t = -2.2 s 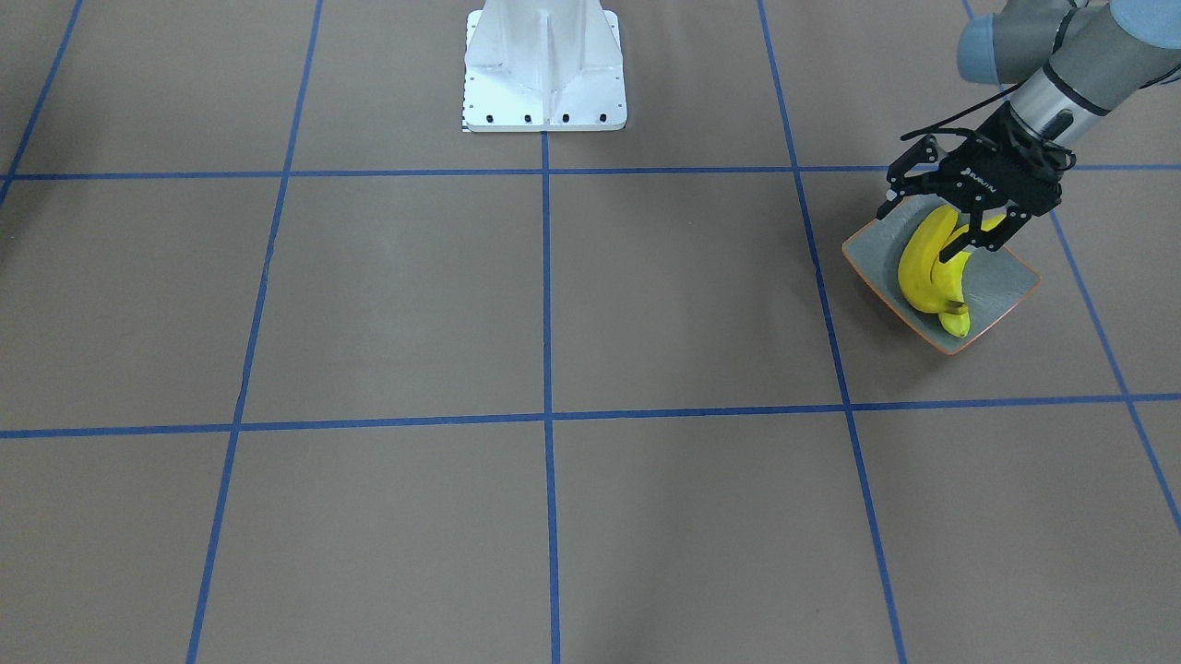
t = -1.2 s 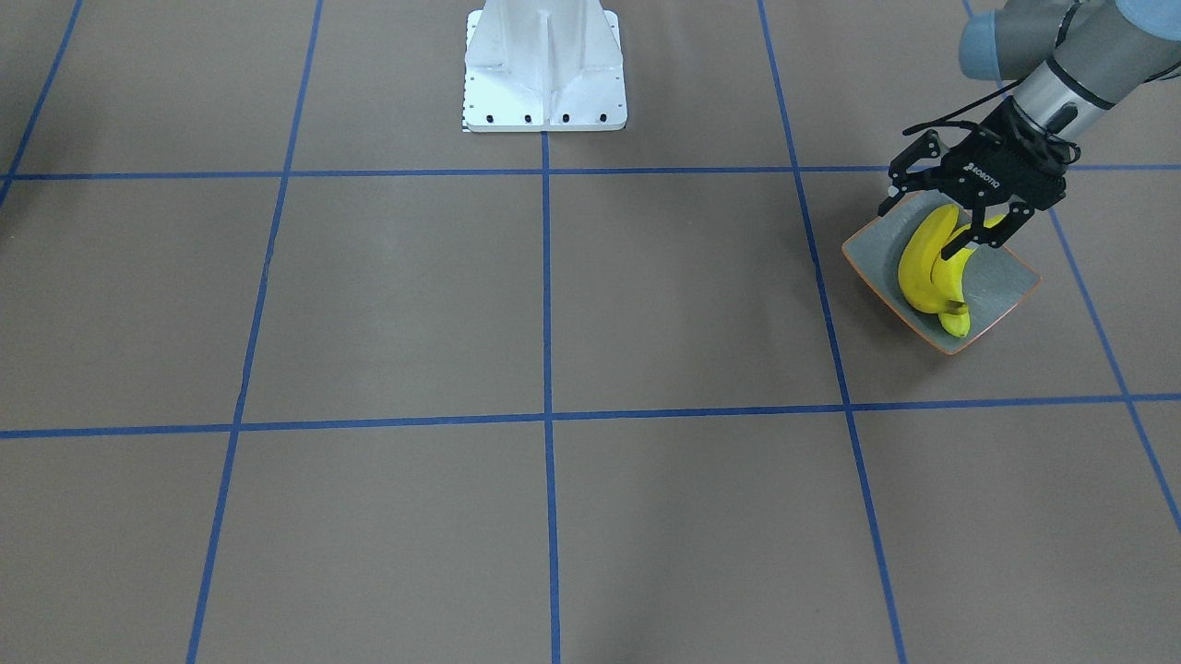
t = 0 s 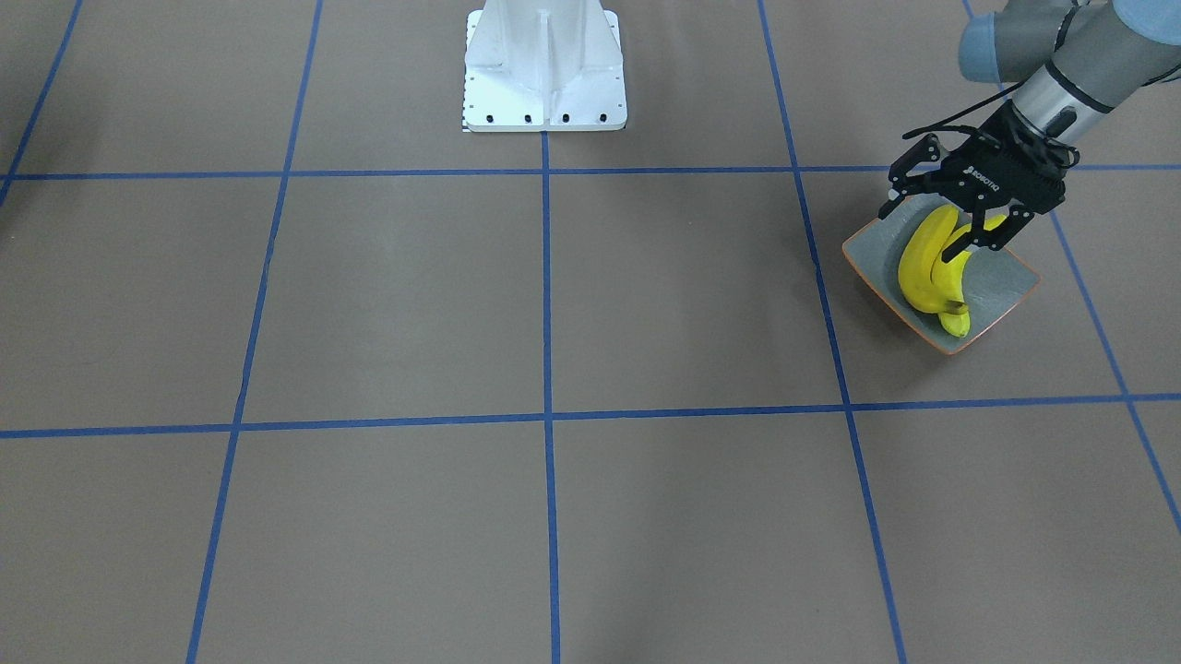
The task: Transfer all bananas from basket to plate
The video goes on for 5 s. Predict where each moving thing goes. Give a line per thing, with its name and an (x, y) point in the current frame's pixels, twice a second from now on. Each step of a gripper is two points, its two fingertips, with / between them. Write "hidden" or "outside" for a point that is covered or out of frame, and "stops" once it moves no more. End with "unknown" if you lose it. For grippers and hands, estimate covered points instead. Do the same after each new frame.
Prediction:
yellow banana: hidden hidden hidden hidden (93, 365) (294, 309) (495, 253) (528, 232) (553, 213) (574, 207) (599, 216)
robot's left gripper: (942, 258)/(884, 219) (941, 258)/(882, 219) (929, 260)/(871, 221) (895, 271)/(836, 230) (788, 277)/(730, 230) (688, 244)/(632, 187) (648, 218)/(595, 154) (631, 207)/(580, 142) (614, 195)/(567, 133) (590, 176)/(570, 147) (608, 187)/(588, 161)
robot's right gripper: outside outside outside outside (124, 447)/(102, 445) (347, 374)/(329, 374) (503, 262)/(485, 270) (566, 207)/(547, 220) (574, 198)/(555, 212) (572, 204)/(551, 219) (547, 214)/(501, 245)

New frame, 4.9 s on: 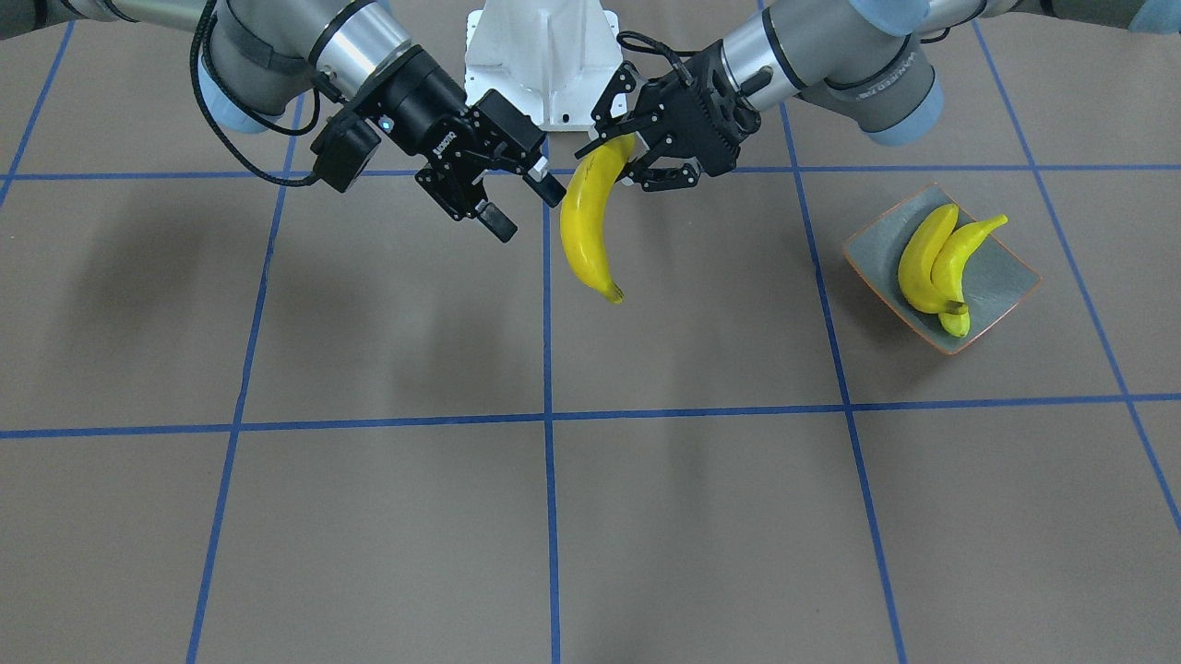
yellow banana: (587, 214) (702, 234) (817, 254) (856, 257) (876, 255) (896, 253) stops
robot's left gripper: (602, 183)/(582, 157) (696, 220)/(677, 200) (818, 233)/(799, 214) (899, 224)/(881, 207) (923, 225)/(904, 207) (936, 233)/(896, 195) (945, 252)/(896, 209) (944, 267)/(893, 222) stops
robot's right gripper: (556, 206)/(511, 238) (405, 312)/(351, 321) (223, 384)/(157, 383) (75, 420)/(0, 419) outside outside outside outside outside outside outside

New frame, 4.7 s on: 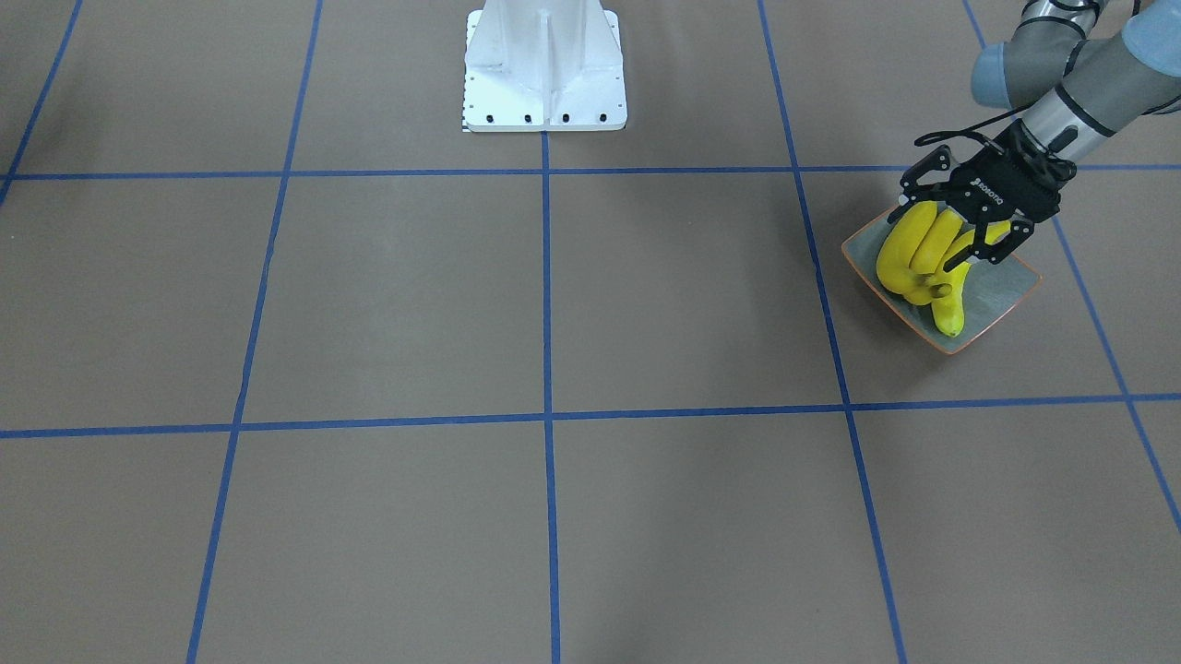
thick yellow banana: hidden hidden hidden hidden hidden hidden (4, 373) (122, 357) (296, 334) (412, 291) (479, 244)
robot's left gripper: (943, 268)/(892, 224) (943, 268)/(892, 224) (943, 268)/(892, 224) (944, 270)/(892, 225) (938, 274)/(887, 230) (900, 290)/(848, 244) (783, 298)/(731, 247) (628, 242)/(579, 177) (573, 229)/(519, 163) (558, 219)/(505, 154) (551, 212)/(499, 148)
robot's right gripper: outside outside outside outside outside outside outside (107, 446)/(82, 444) (296, 363)/(273, 364) (442, 288)/(417, 296) (497, 241)/(472, 253)

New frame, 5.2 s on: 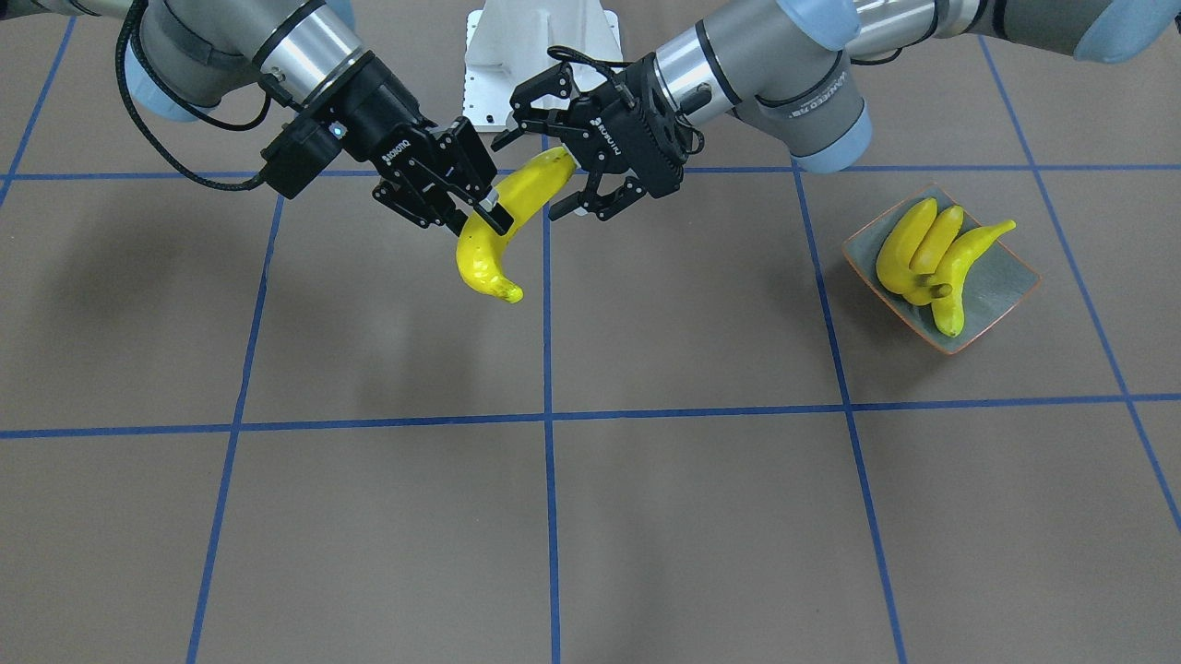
curved yellow banana: (932, 249) (932, 249) (932, 249) (932, 249) (932, 249) (932, 249) (932, 249) (942, 256) (953, 264) stops
long-stemmed yellow banana: (960, 271) (960, 271) (960, 271) (960, 271) (960, 271) (960, 271) (960, 271) (971, 275) stops
yellow banana: (901, 253) (901, 253) (901, 253) (901, 253) (901, 253) (901, 253) (901, 253) (913, 256) (925, 259) stops
thick yellow banana: (502, 223) (531, 231) (560, 239) (612, 243) (731, 232) (845, 221) (875, 216) (888, 228) (900, 240) stops
robot's left gripper: (550, 212)/(499, 148) (530, 200)/(505, 170) (536, 203)/(514, 176) (631, 226)/(610, 204) (765, 212)/(745, 194) (855, 201)/(835, 186) (893, 205)/(872, 191) (900, 219)/(879, 205) (920, 237)/(892, 220) (973, 254)/(918, 221) (1104, 269)/(1036, 237)
robot's right gripper: (506, 231)/(481, 244) (511, 226)/(486, 240) (511, 206)/(458, 241) (395, 271)/(341, 294) (219, 377)/(154, 381) (48, 416)/outside outside outside outside outside outside

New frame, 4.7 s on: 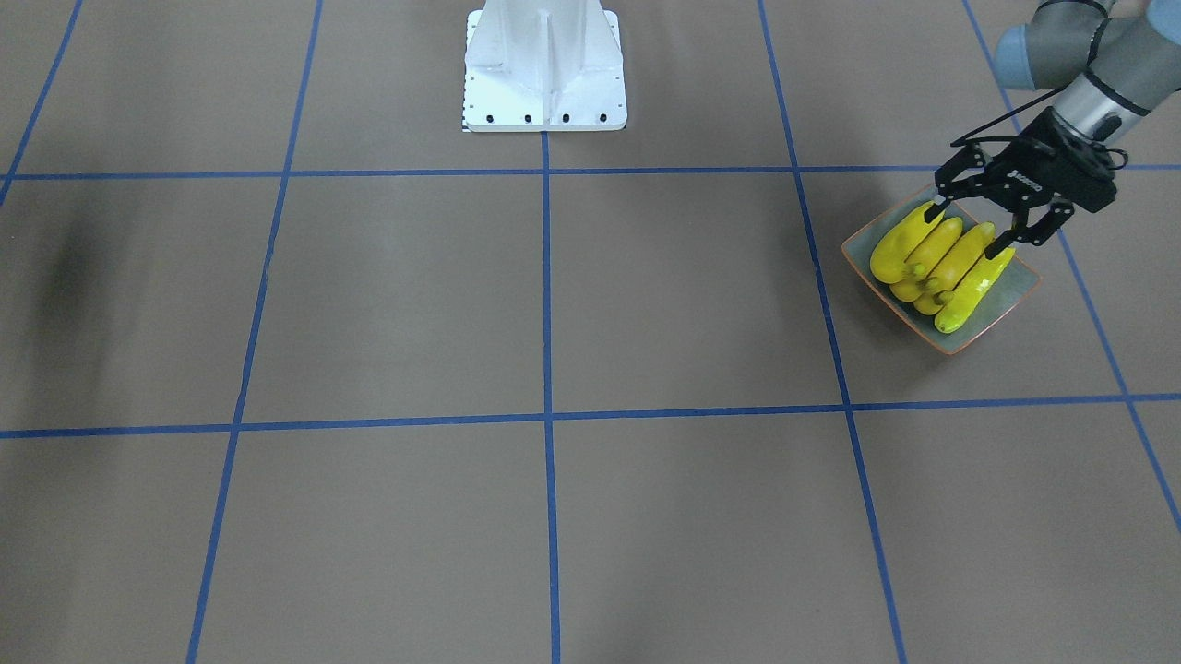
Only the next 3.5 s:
robot's left gripper: (1008, 259)/(951, 225) (1172, 269)/(1096, 239) outside outside stops

